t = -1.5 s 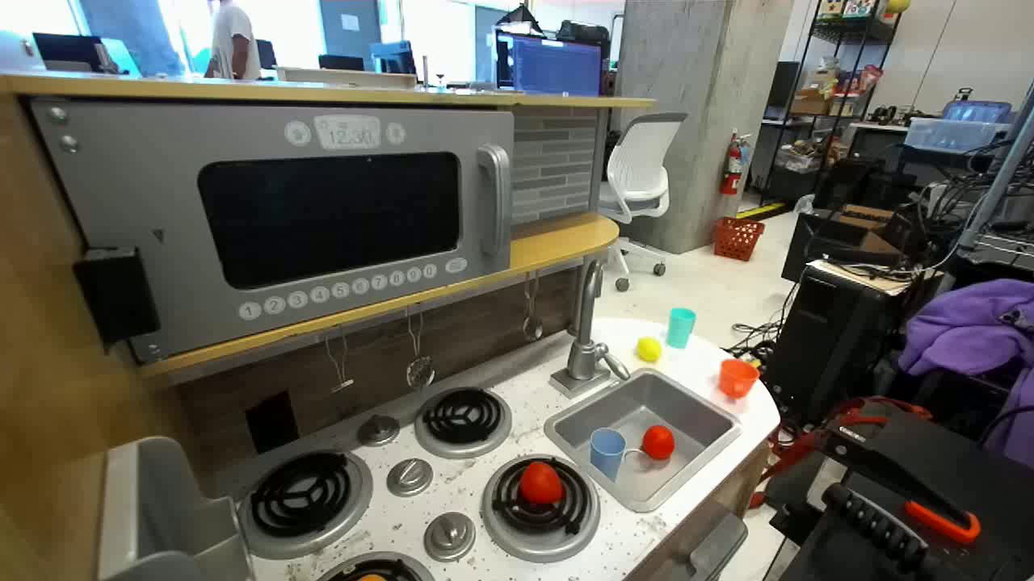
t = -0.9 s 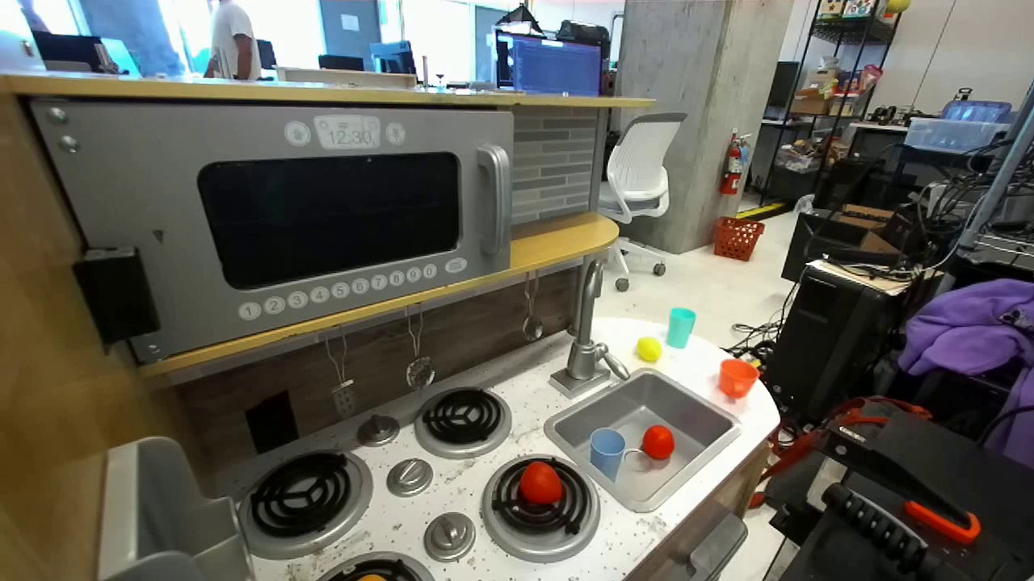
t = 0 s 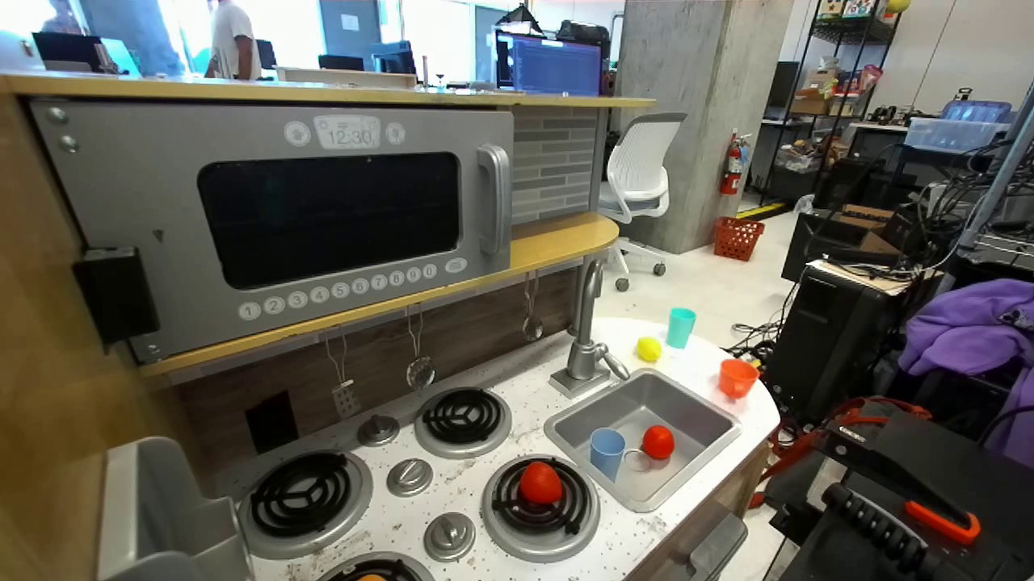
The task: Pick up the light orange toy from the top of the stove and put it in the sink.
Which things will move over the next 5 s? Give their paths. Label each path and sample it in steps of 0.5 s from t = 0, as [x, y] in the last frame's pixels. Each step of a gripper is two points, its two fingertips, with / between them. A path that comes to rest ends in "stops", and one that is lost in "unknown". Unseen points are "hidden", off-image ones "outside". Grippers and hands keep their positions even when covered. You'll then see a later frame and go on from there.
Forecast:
light orange toy ball: [372, 579] [372, 579] [372, 579] [372, 579] [372, 579] hidden hidden hidden hidden hidden [462, 486]
gripper: outside [777, 231]/[645, 259] [728, 386]/[640, 452] [664, 412]/[596, 488] [559, 510]/outside [479, 526]/outside [441, 516]/outside [399, 535]/outside outside [377, 577]/outside [424, 516]/[414, 562]

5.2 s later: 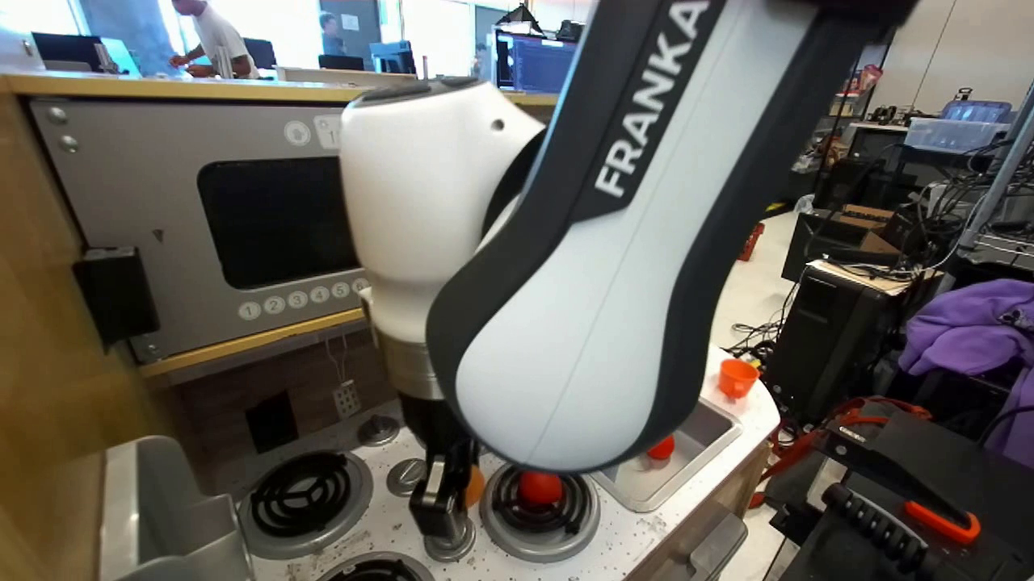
light orange toy ball: [462, 486] [575, 429] [635, 416] [670, 425] [704, 434] [674, 427] [662, 432] [659, 443] [658, 456] [658, 469] [653, 478]
gripper: [468, 476]/[456, 516] [587, 420]/[574, 448] [649, 400]/[634, 423] [688, 410]/[669, 429] [719, 439]/[696, 454] [686, 428]/[663, 442] [676, 434]/[654, 449] [671, 448]/[653, 465] [674, 458]/[662, 477] [667, 464]/[658, 485] [667, 450]/[651, 493]

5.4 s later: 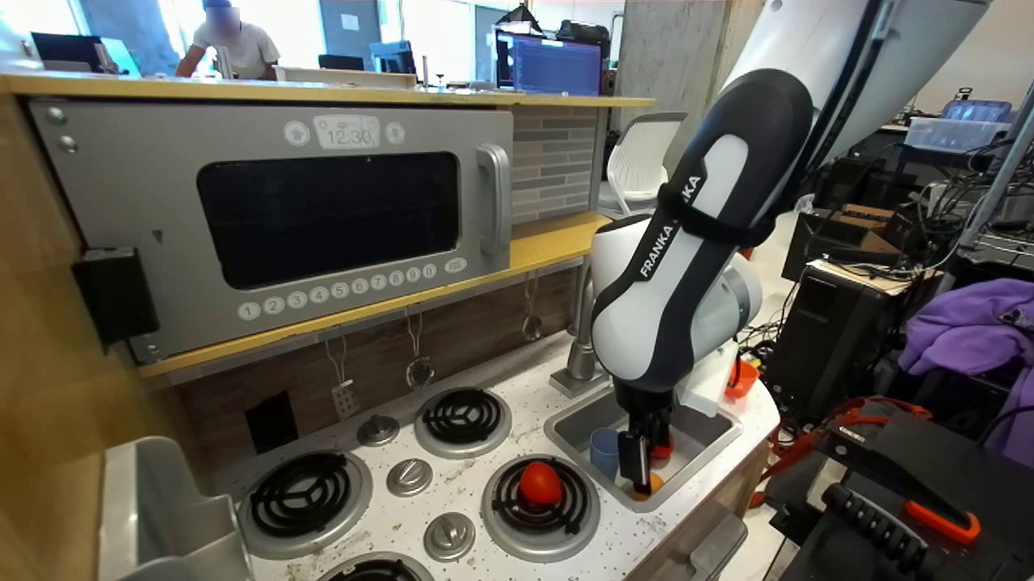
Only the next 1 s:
gripper: [663, 446]/[646, 490] [676, 417]/[652, 455] [712, 363]/[660, 387]

